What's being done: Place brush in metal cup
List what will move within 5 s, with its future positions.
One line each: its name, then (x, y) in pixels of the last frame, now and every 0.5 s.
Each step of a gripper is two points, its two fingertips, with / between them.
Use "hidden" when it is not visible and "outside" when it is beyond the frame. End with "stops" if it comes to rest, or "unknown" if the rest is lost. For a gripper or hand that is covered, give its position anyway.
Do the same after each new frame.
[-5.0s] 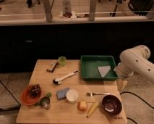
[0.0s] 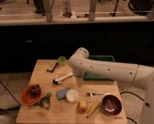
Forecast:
robot gripper: (79, 87)/(80, 82) (78, 87)/(78, 82) (76, 86)/(76, 81) (74, 85)/(75, 80) (73, 85)/(73, 80) (71, 84)/(71, 79) (70, 84)/(69, 78) (68, 83)/(68, 78) (67, 83)/(66, 77) (65, 82)/(64, 76) (67, 82)/(65, 75)

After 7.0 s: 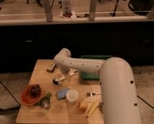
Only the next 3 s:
robot gripper: (68, 80)/(65, 74) (68, 81)/(65, 75) (68, 82)/(65, 76) (68, 82)/(66, 76) stops

